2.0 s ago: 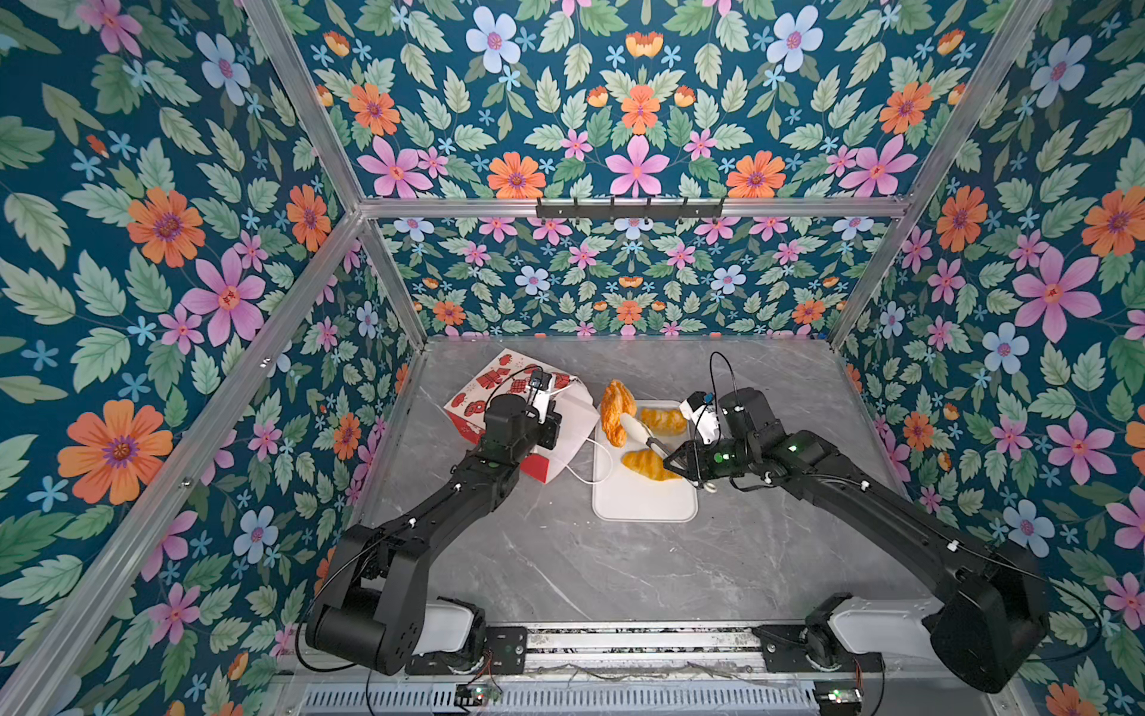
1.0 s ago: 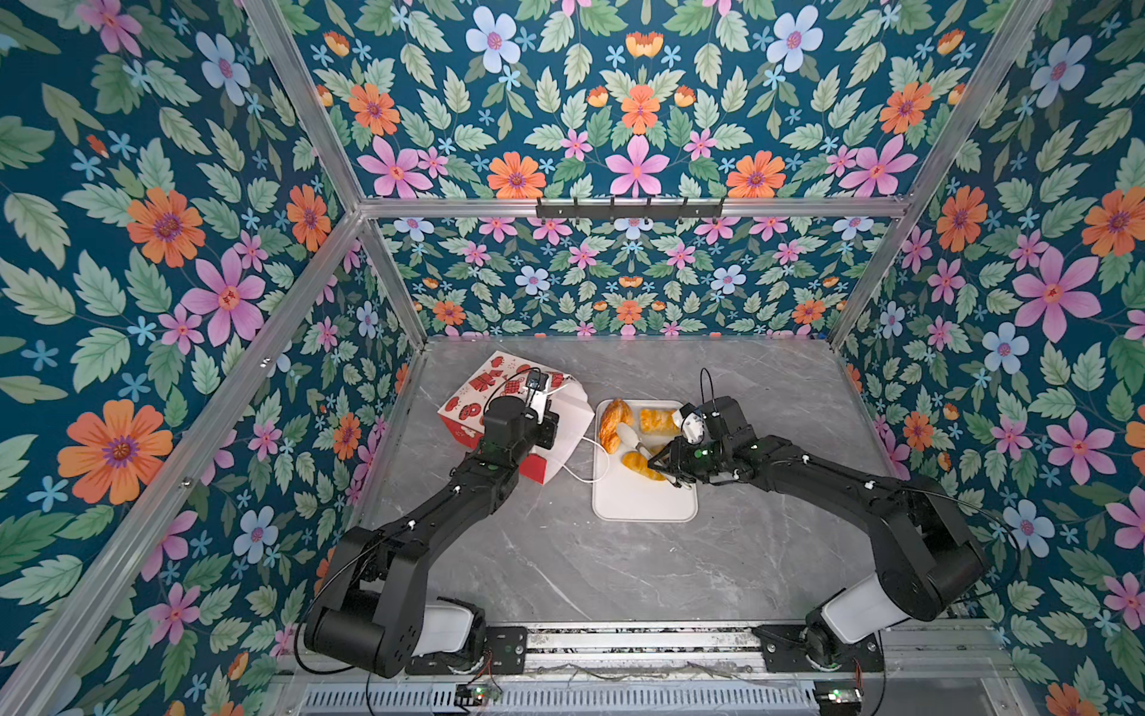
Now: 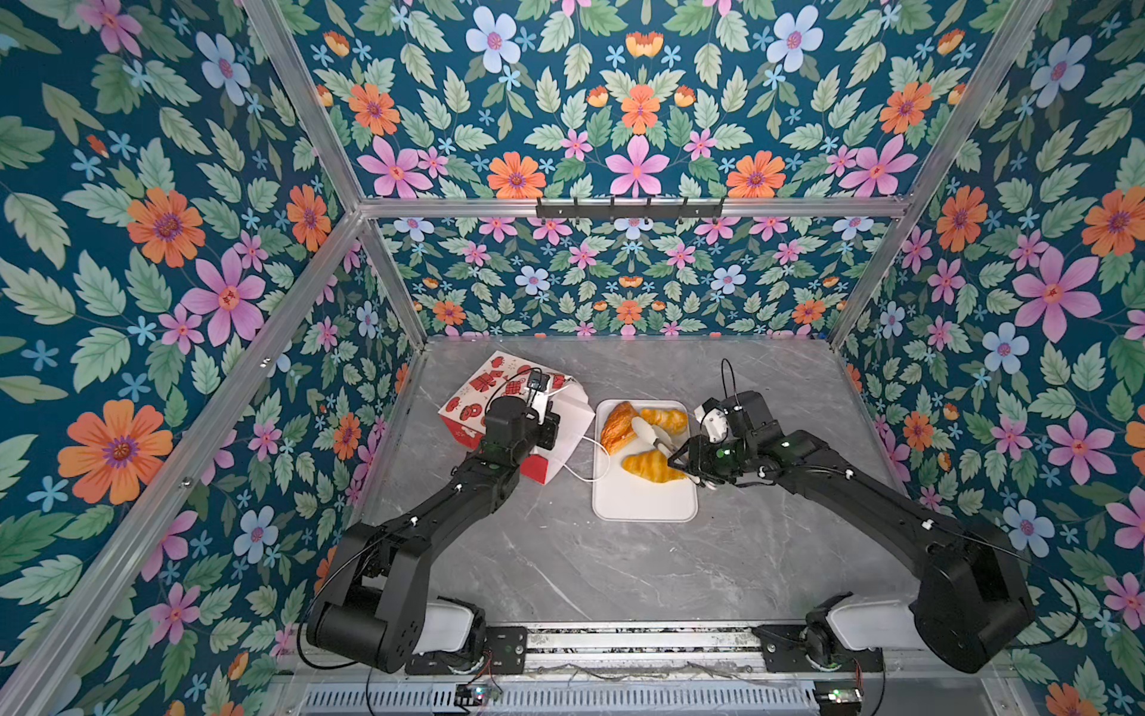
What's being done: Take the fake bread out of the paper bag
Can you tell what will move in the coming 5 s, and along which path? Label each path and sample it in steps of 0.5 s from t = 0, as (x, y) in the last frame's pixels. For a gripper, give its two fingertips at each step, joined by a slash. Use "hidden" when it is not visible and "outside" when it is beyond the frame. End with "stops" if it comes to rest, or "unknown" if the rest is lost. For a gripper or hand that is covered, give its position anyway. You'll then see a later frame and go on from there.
white-tipped tongs: (673, 453) (665, 446) (657, 439) (652, 441) (648, 442) (649, 441) (637, 442) (602, 443) (582, 449) (568, 445) (558, 437)
robot's right gripper: (669, 463)/(682, 468) (669, 454)/(682, 458) (655, 447)/(667, 452) (648, 449)/(660, 454) (644, 457)/(655, 462) (649, 447)/(660, 451) (638, 463)/(650, 460) (597, 450)/(608, 446) (574, 460)/(586, 456) (571, 452)/(586, 451) (561, 442)/(576, 442)

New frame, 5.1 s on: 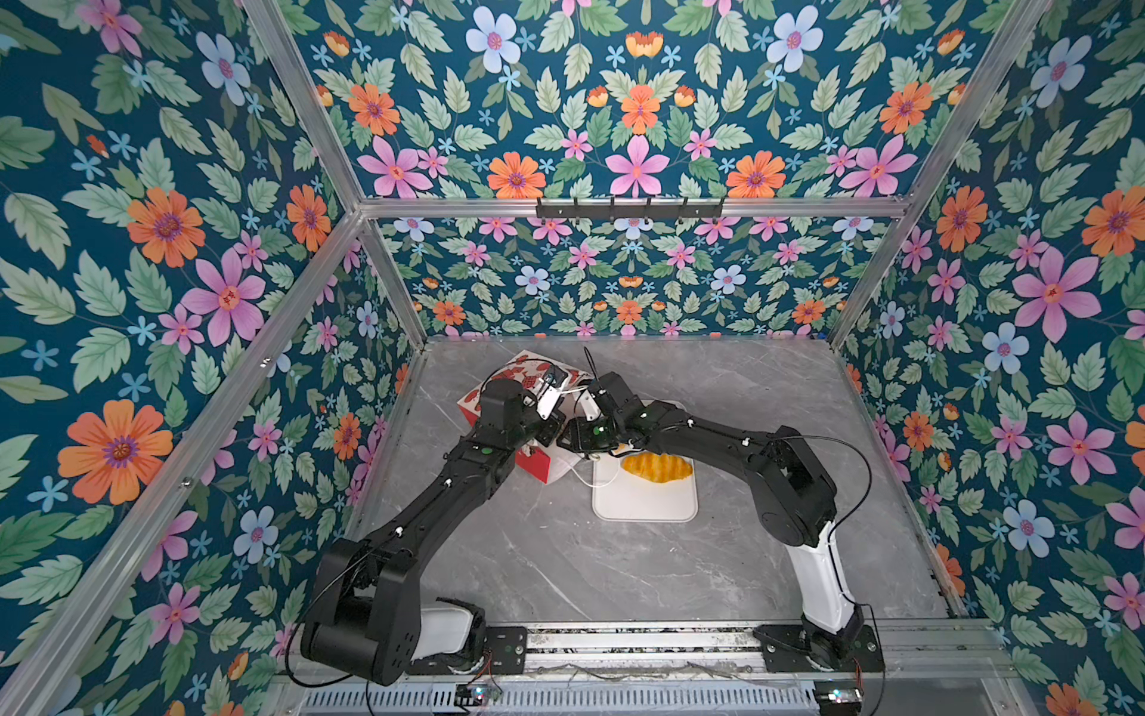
white-tipped tongs: (555, 435) (549, 431) (550, 429) (578, 433) (609, 443) (644, 465) (680, 492) (683, 503) (671, 509) (658, 514) (648, 519)
small yellow striped bun: hidden hidden hidden hidden hidden (598, 437) (633, 474) (637, 483) (630, 486) (623, 488) (616, 490)
robot's right gripper: (559, 441)/(574, 441) (551, 433)/(563, 435) (558, 439)/(565, 440) (584, 441)/(591, 442) (607, 452)/(614, 453) (656, 484)/(663, 482) (693, 513)/(701, 509) (694, 520)/(703, 515) (684, 528)/(692, 521) (669, 537)/(679, 529) (655, 543)/(668, 532)

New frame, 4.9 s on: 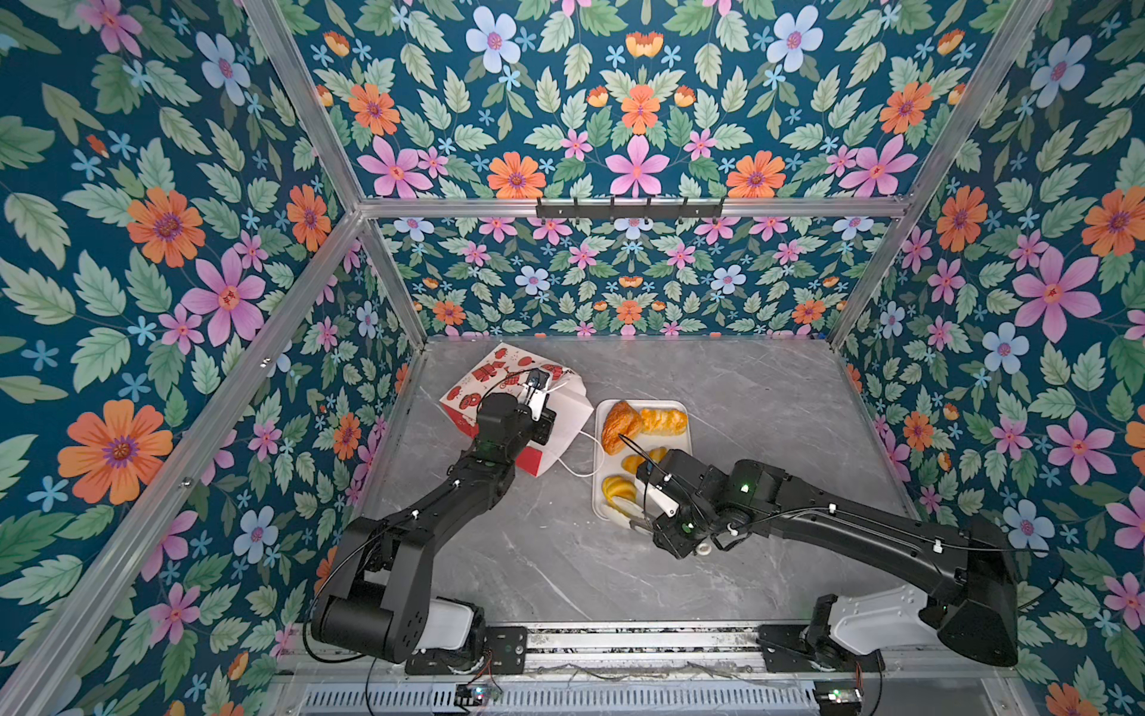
red and white paper bag: (517, 408) (515, 409) (515, 409) (515, 410) (519, 410) (521, 412) (524, 412) (526, 408) (533, 407) stops
white-tipped tongs: (648, 519) (651, 520) (656, 520) (655, 517) (628, 487) (576, 455) (567, 453) (556, 447) (547, 442) (541, 433) (542, 427)
robot's left gripper: (545, 396)/(545, 396) (544, 397)/(544, 397) (544, 398)/(544, 398) (546, 398)/(546, 398) (548, 398)/(548, 398) (552, 411)/(552, 411) (553, 403)/(553, 403) (556, 397)/(556, 397) (560, 393)/(560, 393) (563, 391)/(563, 391) (570, 391)/(570, 391)
robot's right gripper: (657, 542)/(669, 532) (654, 538)/(666, 528) (660, 555)/(671, 546) (666, 538)/(676, 531) (635, 500)/(644, 493) (579, 465)/(586, 462) (568, 460)/(576, 459) (556, 454)/(564, 453) (546, 450)/(554, 450) (544, 446)/(554, 446) (537, 441)/(550, 443)

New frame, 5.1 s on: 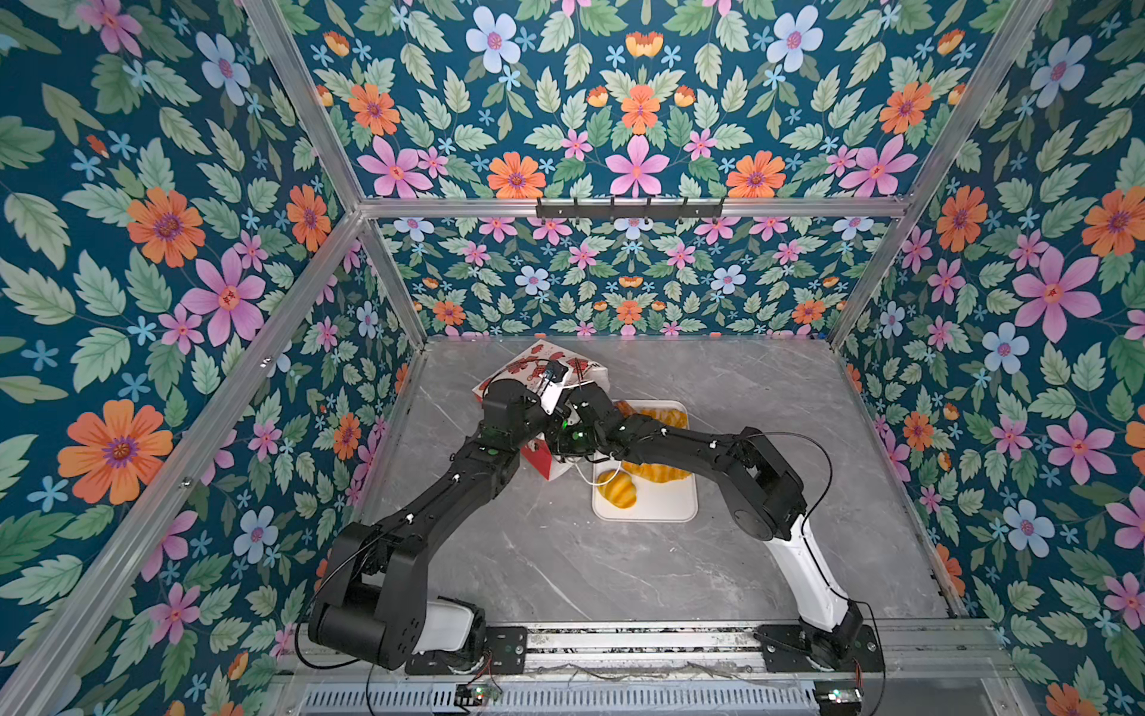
white-tipped tongs: (542, 426) (543, 425) (552, 435) (566, 448) (576, 455) (551, 431) (546, 423) (552, 419) stops
robot's right gripper: (536, 441)/(549, 442) (538, 438)/(544, 439) (551, 448)/(558, 448) (566, 457)/(573, 457) (574, 461)/(580, 461) (549, 442)/(559, 442) (542, 439)/(552, 440) (542, 432)/(555, 435) stops

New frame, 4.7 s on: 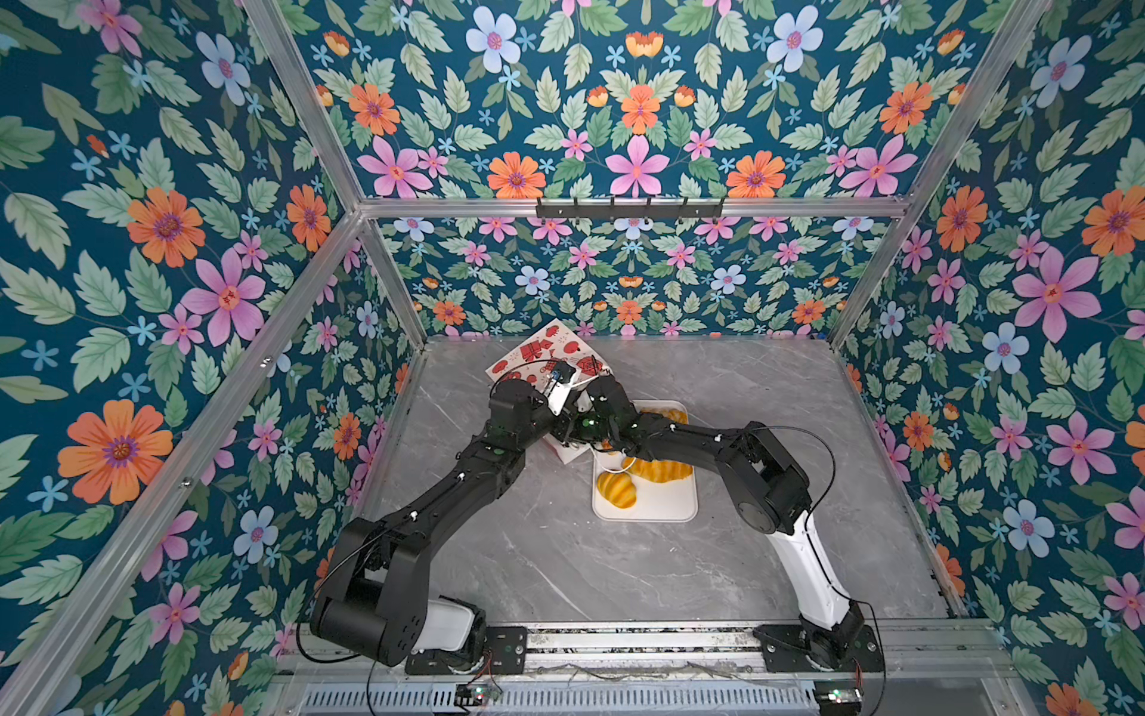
red and white paper bag: (553, 390) (562, 402) (571, 406) (570, 394) (557, 397) (553, 404) (555, 403) (544, 403) (541, 398) stops
white-tipped tongs: (551, 417) (563, 424) (575, 430) (569, 419) (559, 412) (561, 419) (562, 426) (556, 415) (561, 419) (567, 425) (573, 432)
robot's right gripper: (543, 421)/(554, 424) (554, 429)/(560, 430) (568, 440)/(574, 442) (566, 436)/(575, 438) (546, 422)/(557, 425) (555, 440)/(566, 443) (558, 448)/(569, 450) (554, 428)/(563, 432) (564, 446)/(573, 450) (558, 438)/(567, 442) (580, 448)/(589, 451)

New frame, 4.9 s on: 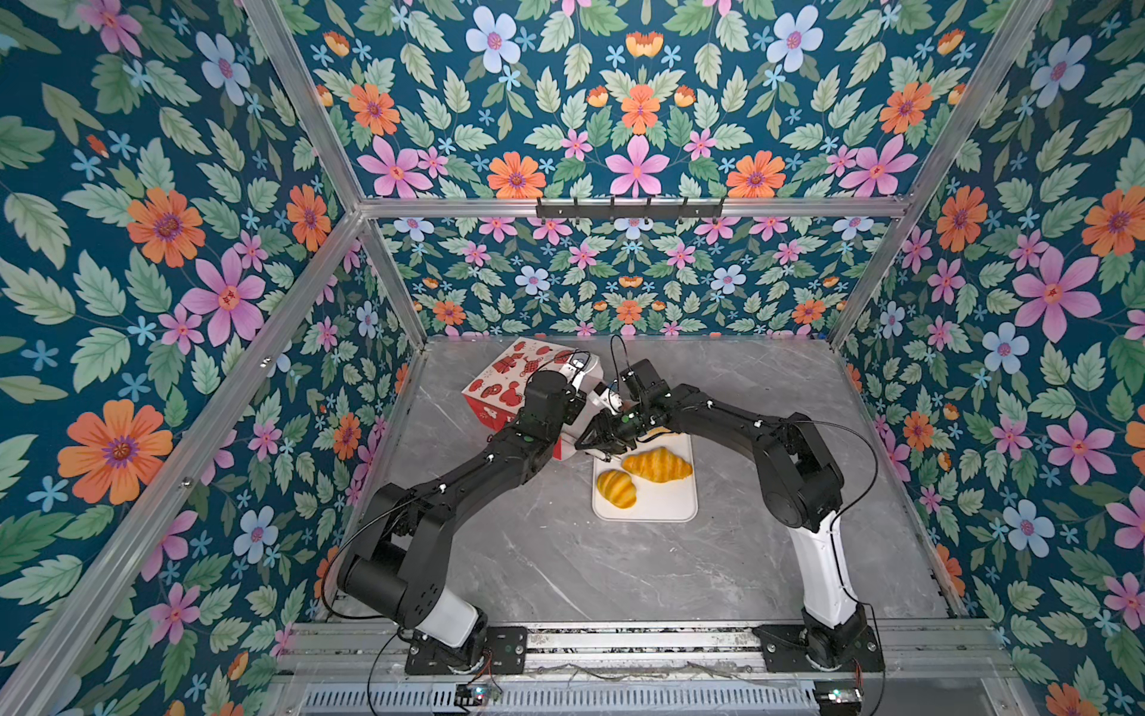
robot's left gripper: (564, 376)/(564, 376) (566, 367)/(566, 367) (582, 354)/(582, 354) (589, 352)/(589, 352) (585, 358)/(585, 358) (571, 394)/(571, 394) (553, 398)/(553, 398) stops
robot's right gripper: (576, 446)/(586, 450) (578, 441)/(587, 445) (564, 436)/(572, 441) (557, 429)/(562, 436) (562, 429)/(566, 436) (581, 457)/(589, 461) (586, 452)/(595, 455) (586, 447)/(597, 448) (578, 440)/(590, 443) (572, 436)/(584, 441) (568, 428)/(579, 433)

